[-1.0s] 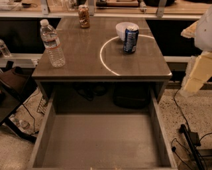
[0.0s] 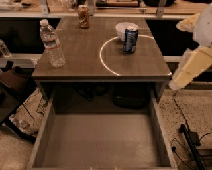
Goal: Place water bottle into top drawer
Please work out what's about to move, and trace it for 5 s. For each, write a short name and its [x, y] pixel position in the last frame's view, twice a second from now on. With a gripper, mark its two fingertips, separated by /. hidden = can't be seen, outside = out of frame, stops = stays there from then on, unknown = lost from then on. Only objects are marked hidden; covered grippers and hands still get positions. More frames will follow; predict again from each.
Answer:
robot gripper: [173, 86]/[177, 26] [137, 71]/[150, 20] [97, 55]/[120, 15] [85, 46]/[112, 7] [68, 43]/[98, 5] [49, 41]/[81, 6] [29, 40]/[64, 6] [29, 43]/[60, 14] [30, 45]/[57, 19] [31, 41]/[50, 23] [33, 36]/[42, 26]

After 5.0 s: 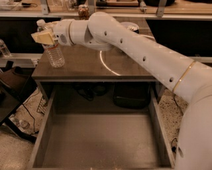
clear plastic water bottle: [50, 44] [49, 45] [55, 42] [68, 41] [85, 49] [97, 66] [104, 84] [107, 98] [105, 103] [104, 110] [101, 116]
robot gripper: [33, 36]/[42, 26] [32, 36]/[41, 26] [38, 32]/[47, 22] [50, 31]/[60, 20] [68, 41]/[78, 28] [81, 60]/[89, 45] [89, 80]/[96, 65] [94, 95]/[98, 82] [94, 100]/[97, 88] [93, 108]/[96, 96] [92, 116]/[94, 104]

